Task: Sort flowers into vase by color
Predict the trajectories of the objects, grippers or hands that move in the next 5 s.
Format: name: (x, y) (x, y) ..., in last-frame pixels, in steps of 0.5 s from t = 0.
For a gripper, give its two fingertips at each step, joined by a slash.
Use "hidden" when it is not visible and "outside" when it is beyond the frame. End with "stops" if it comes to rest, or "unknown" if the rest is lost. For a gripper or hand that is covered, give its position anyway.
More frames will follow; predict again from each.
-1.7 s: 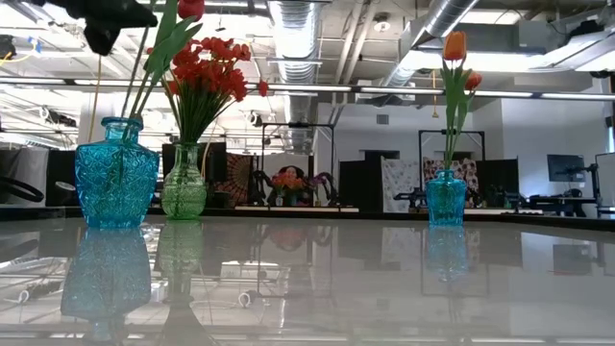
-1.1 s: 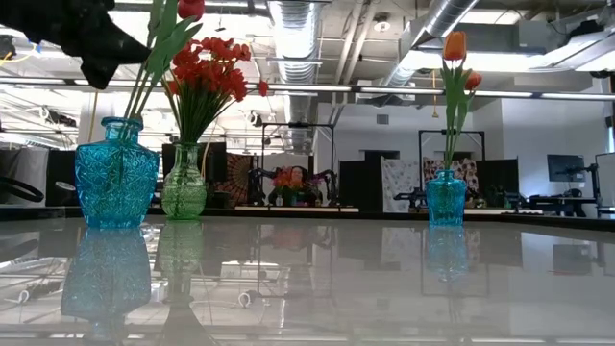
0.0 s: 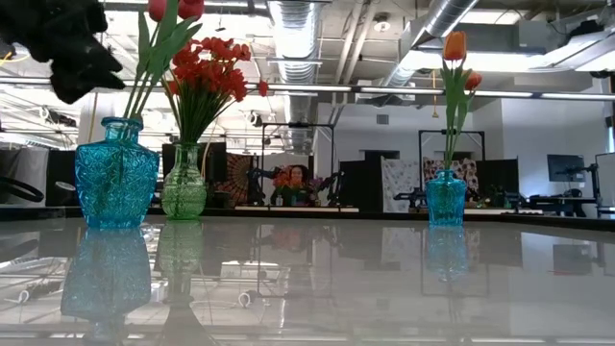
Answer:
robot's left gripper: (124, 86)/(121, 73) (78, 90)/(75, 69) (37, 61)/(29, 32) outside outside outside outside outside outside outside outside
robot's right gripper: outside outside outside outside outside outside outside/(418, 4) (434, 6)/(431, 39) (434, 43)/(434, 70) (441, 68)/(441, 87) (444, 89)/(444, 92)

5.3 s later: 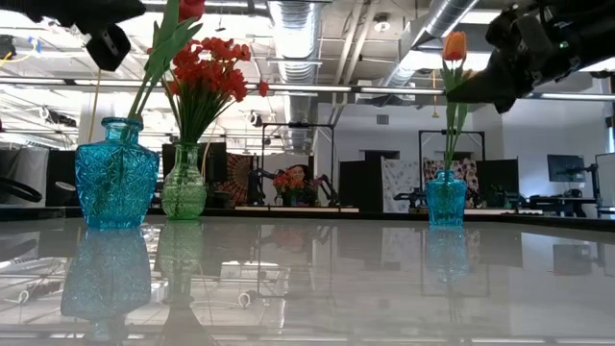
robot's left gripper: (143, 10)/(143, 10) (150, 30)/(150, 30) (149, 51)/(149, 51) (153, 76)/(153, 76) (159, 84)/(159, 84) stops
robot's right gripper: (447, 99)/(447, 99) (456, 98)/(456, 99) (464, 110)/(463, 110) (465, 129)/(465, 130) stops

